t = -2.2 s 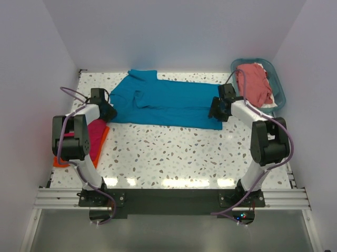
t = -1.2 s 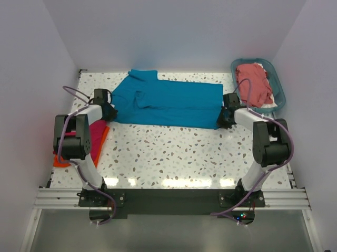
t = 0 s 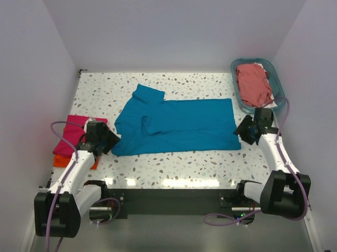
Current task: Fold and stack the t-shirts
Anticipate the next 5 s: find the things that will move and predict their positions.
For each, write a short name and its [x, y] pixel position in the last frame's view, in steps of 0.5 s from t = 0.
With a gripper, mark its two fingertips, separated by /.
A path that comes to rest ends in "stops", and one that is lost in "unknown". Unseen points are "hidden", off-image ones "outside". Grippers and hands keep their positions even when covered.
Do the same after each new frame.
robot's left gripper: [112, 146]/[119, 139] [123, 133]/[124, 132] [133, 135]/[135, 134] [136, 139]/[137, 139] [137, 142]/[137, 142] [134, 140]/[137, 139] [135, 136]/[139, 135] [139, 145]/[143, 144] [142, 149]/[144, 149] [145, 150]/[145, 150] [145, 147]/[149, 146]
robot's right gripper: [234, 133]/[241, 138] [172, 117]/[181, 115] [141, 119]/[151, 116] [141, 119]/[148, 117] [151, 122]/[151, 122] [159, 127]/[159, 127] [170, 143]/[170, 143] [170, 144]/[170, 144] [169, 144]/[171, 144] [169, 144]/[171, 143] [170, 141]/[170, 141]

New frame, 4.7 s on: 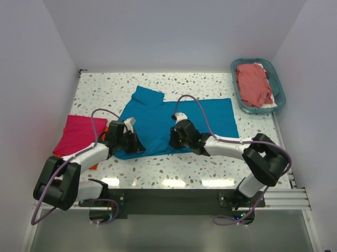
robot's left gripper: [145, 150]/[145, 150] [145, 146]/[149, 145] [142, 144]/[142, 143] [124, 145]/[124, 145] [122, 150]/[122, 150] [122, 149]/[127, 146] [125, 146]/[129, 143] [128, 142]/[132, 140] [130, 142]/[134, 140] [132, 141]/[132, 141] [126, 140]/[126, 140]
robot's right gripper: [169, 143]/[170, 143] [170, 142]/[170, 142] [165, 133]/[165, 133] [157, 122]/[157, 122] [152, 118]/[152, 118] [152, 117]/[152, 117] [153, 119]/[153, 119] [158, 126]/[158, 126] [158, 127]/[158, 127] [158, 127]/[158, 127] [150, 116]/[150, 116]

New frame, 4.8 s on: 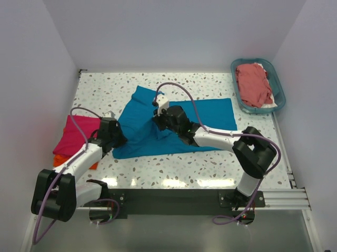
robot's left gripper: [126, 140]/[126, 140] [123, 141]/[125, 140] [124, 136]/[125, 135] [137, 136]/[137, 136] [133, 141]/[133, 141] [129, 145]/[129, 145] [127, 147]/[129, 146] [134, 89]/[143, 87] [139, 92]/[147, 92] [147, 92]/[151, 92] [147, 92]/[147, 92]
robot's right gripper: [153, 118]/[153, 118] [150, 116]/[154, 113] [156, 115]/[159, 114] [153, 138]/[153, 138] [159, 126]/[160, 126] [172, 134]/[174, 133] [169, 129]/[177, 128] [197, 100]/[206, 102] [211, 101]/[219, 104] [214, 100]/[222, 102] [216, 100]/[224, 101]

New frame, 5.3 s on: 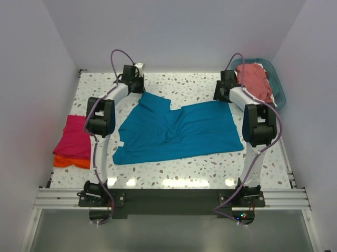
teal t-shirt: [176, 131] [175, 129] [174, 128] [171, 122] [170, 121] [170, 123] [171, 125] [171, 125] [171, 128] stops
robot's left gripper: [145, 90]/[145, 90] [140, 85]/[140, 85] [136, 83]/[136, 83] [134, 71]/[134, 71] [134, 79]/[134, 79] [131, 80]/[131, 80] [124, 91]/[124, 91] [121, 98]/[121, 98] [116, 128]/[121, 125] [121, 120]/[125, 117] [128, 122]/[137, 116]
robot's right gripper: [218, 99]/[226, 100] [219, 99]/[227, 100] [222, 99]/[226, 100] [223, 98]/[223, 98] [225, 96]/[225, 96] [227, 103]/[227, 103] [230, 108]/[230, 108] [230, 111]/[230, 111] [225, 123]/[229, 125] [222, 115]/[226, 117] [216, 118]/[219, 120]

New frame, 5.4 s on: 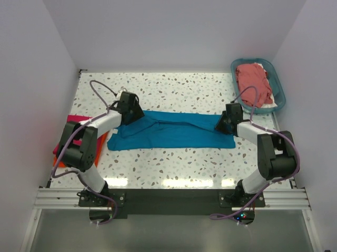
robot's left gripper: [133, 120]/[142, 115] [139, 118]/[146, 115] [145, 117]/[145, 117] [145, 118]/[145, 118] [146, 132]/[146, 132] [141, 127]/[150, 124] [141, 119]/[149, 116] [144, 122]/[144, 122] [144, 122]/[144, 122] [140, 139]/[146, 137] [142, 127]/[143, 126]

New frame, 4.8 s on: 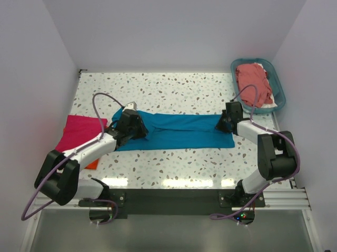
teal t-shirt: [169, 131] [169, 131] [169, 132] [168, 131] [160, 123] [157, 120] stops
robot's left gripper: [144, 132]/[147, 131] [135, 126]/[135, 126] [134, 139]/[134, 139] [132, 131]/[135, 129] [145, 92]/[150, 90] [150, 85]/[163, 83] [151, 127]/[155, 126] [150, 155]/[158, 154] [155, 166]/[162, 165] [159, 166]/[160, 166] [156, 168]/[156, 168]
robot's right gripper: [216, 127]/[217, 128] [216, 123]/[217, 124] [216, 124]/[218, 125] [215, 124]/[218, 125] [196, 146]/[199, 147] [182, 124]/[188, 125] [186, 146]/[192, 145] [180, 159]/[184, 157] [172, 167]/[177, 164] [174, 164]/[175, 163] [184, 154]/[184, 154]

